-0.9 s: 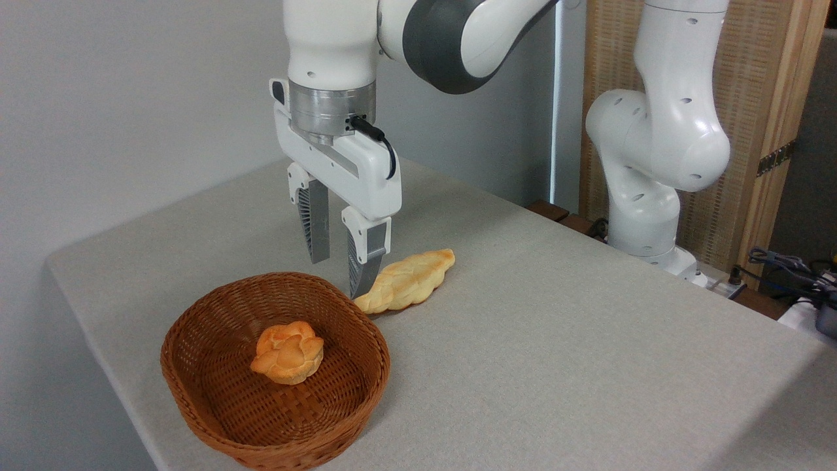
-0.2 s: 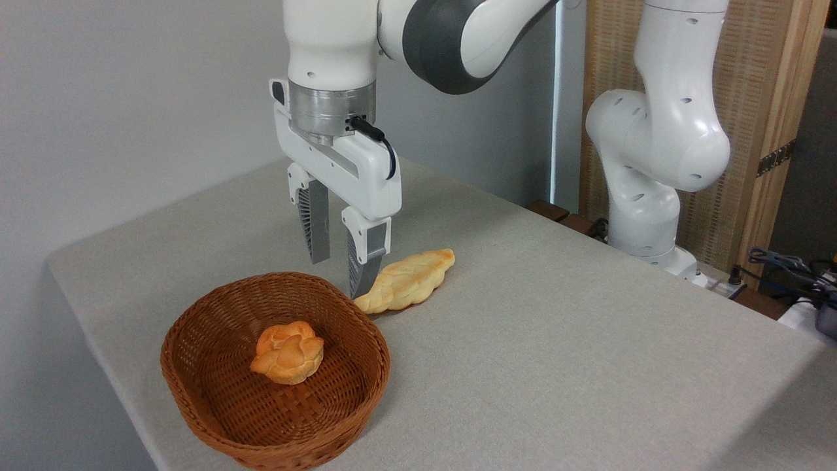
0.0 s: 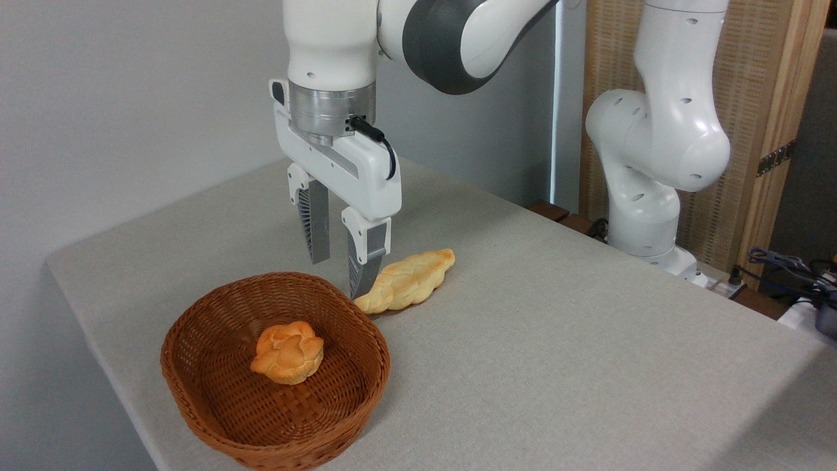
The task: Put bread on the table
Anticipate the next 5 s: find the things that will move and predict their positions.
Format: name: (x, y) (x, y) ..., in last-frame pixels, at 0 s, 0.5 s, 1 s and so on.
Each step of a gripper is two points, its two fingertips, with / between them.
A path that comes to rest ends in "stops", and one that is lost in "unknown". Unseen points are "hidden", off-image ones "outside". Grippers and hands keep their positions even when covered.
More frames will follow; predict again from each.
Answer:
round orange bread roll: (288, 352) (288, 352) (288, 352) (288, 352) (288, 352) (286, 349) (278, 339) (278, 344) (299, 337) (354, 314) (408, 290)
robot gripper: (319, 262)/(356, 298) (319, 262)/(356, 298) (319, 262)/(356, 299) (314, 267)/(350, 306) (291, 294)/(325, 334) (280, 328)/(310, 367) (276, 331)/(304, 371) (277, 335)/(299, 365) (298, 328)/(318, 353) (351, 305)/(376, 328) (403, 281)/(433, 304)

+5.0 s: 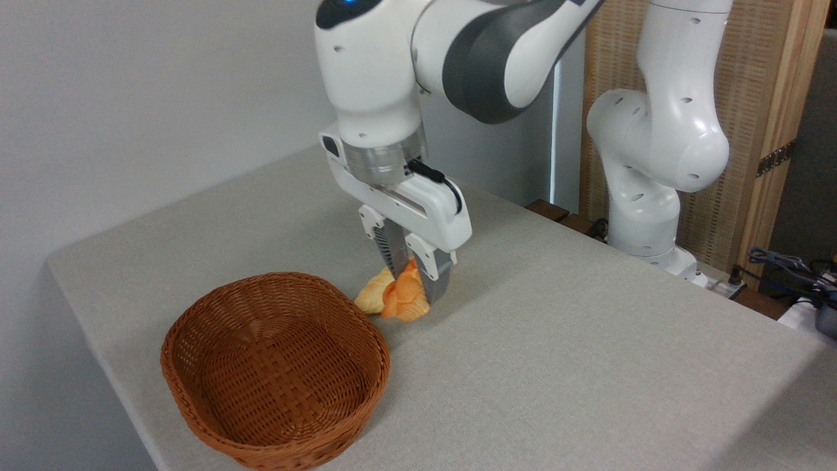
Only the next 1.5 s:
round orange bread roll: (408, 290) (434, 301) (455, 322) (456, 326)
robot gripper: (403, 281)/(433, 304) (417, 284)/(458, 314) (377, 279)/(420, 313) (318, 288)/(360, 326)

